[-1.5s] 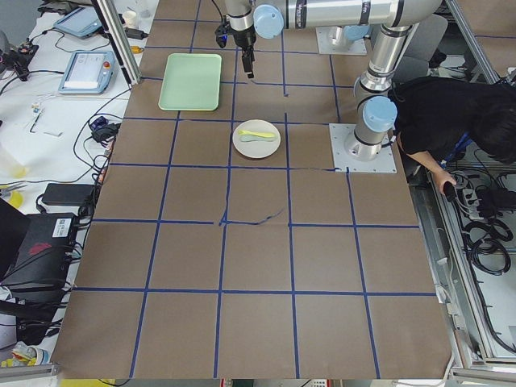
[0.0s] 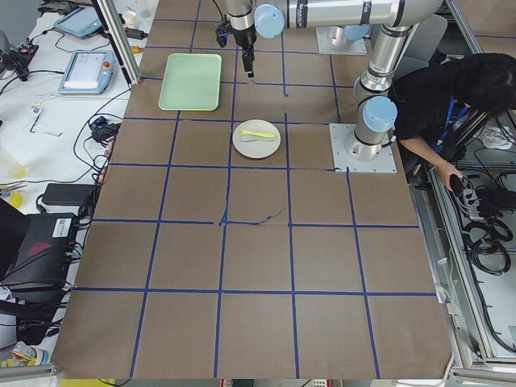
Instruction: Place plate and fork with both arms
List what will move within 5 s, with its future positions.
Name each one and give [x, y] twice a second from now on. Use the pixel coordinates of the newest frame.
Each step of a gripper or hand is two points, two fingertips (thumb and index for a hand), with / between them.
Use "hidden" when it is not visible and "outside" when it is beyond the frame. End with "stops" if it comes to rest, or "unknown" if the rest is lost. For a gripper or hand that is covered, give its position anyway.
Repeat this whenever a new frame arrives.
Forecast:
white round plate: [256, 139] [256, 139] [256, 139] [256, 139] [256, 139] [256, 139] [251, 133] [230, 113] [209, 94] [199, 83] [197, 81]
dark handheld device: [456, 185] [455, 180] [453, 175] [453, 172] [455, 174] [457, 177] [458, 181] [458, 190] [457, 198] [460, 198] [465, 192]
hand on the left: [462, 177]/[452, 190] [457, 174]/[449, 186] [452, 172]/[446, 181] [449, 172]/[445, 179] [451, 174]/[447, 182] [453, 176]/[449, 185] [456, 180]/[451, 189] [459, 186]/[451, 194] [463, 193]/[451, 200] [466, 193]/[455, 200] [469, 188]/[462, 196]
hand on the right: outside outside outside [444, 141]/[448, 150] [447, 144]/[451, 151] [451, 146]/[453, 153] stops
robot's left gripper: [251, 77]/[251, 62] [251, 77]/[252, 62] [244, 94]/[248, 77] [243, 141]/[248, 121] [253, 160]/[256, 142] [260, 162]/[262, 150] [258, 158]/[258, 157] [249, 151]/[249, 150] [225, 115]/[225, 114] [203, 92]/[203, 91] [198, 91]/[198, 90]

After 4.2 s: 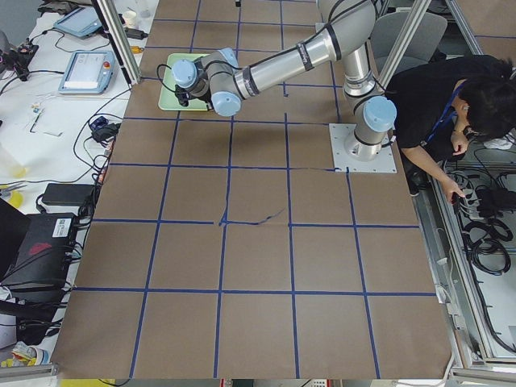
dark handheld device: [457, 202] [462, 196] [467, 190] [467, 188] [454, 197] [448, 202] [448, 203] [449, 204] [451, 203] [458, 198] [465, 192]
hand on the left: [464, 196]/[451, 202] [467, 191]/[458, 199] [470, 186]/[465, 195] [467, 186]/[464, 195] [452, 201]/[441, 205] [448, 202]/[436, 206] [448, 202]/[436, 206] [449, 203]/[437, 207] [451, 203]/[439, 208] [461, 197]/[451, 203] [471, 190]/[464, 198]
robot's left gripper: [212, 99]/[212, 98] [200, 91]/[200, 90] [199, 91]/[199, 90] [199, 93]/[198, 82] [196, 99]/[195, 80] [209, 108]/[209, 90] [215, 110]/[216, 92] [216, 112]/[217, 94] [217, 118]/[218, 99] stops
robot's right gripper: [237, 6]/outside [237, 6]/outside [238, 7]/outside [232, 10]/outside [207, 22]/[209, 13] [196, 49]/[197, 44] [195, 65]/[196, 61] [197, 72]/[198, 68] [199, 75]/[200, 71] [199, 75]/[200, 73] [196, 65]/[196, 64]

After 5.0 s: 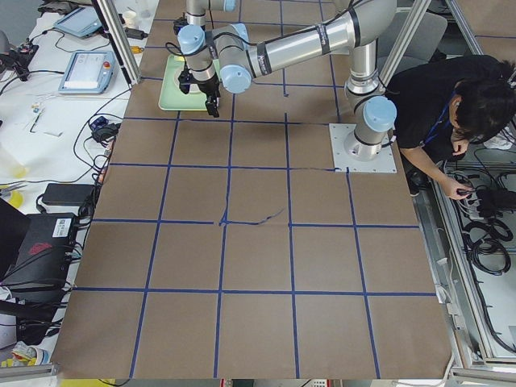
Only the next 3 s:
dark handheld device: [465, 192] [458, 195] [453, 201] [449, 207] [449, 208] [468, 188] [451, 203]
hand on the left: [472, 189]/[465, 198] [457, 198]/[445, 204] [454, 200]/[441, 206] [453, 202]/[439, 208] [454, 202]/[441, 207] [466, 195]/[460, 201] [453, 203]/[441, 207]
robot's left gripper: [217, 117]/[218, 98] [217, 115]/[218, 97] [217, 114]/[218, 96] [218, 114]/[218, 96] [216, 113]/[217, 94] [218, 102]/[218, 83] [232, 88]/[232, 73]
robot's right gripper: [195, 63]/[196, 62] [194, 54]/[194, 54] [197, 62]/[197, 61] [197, 61]/[197, 59] [199, 53]/[200, 43] [213, 19]/[214, 7] [228, 2]/outside

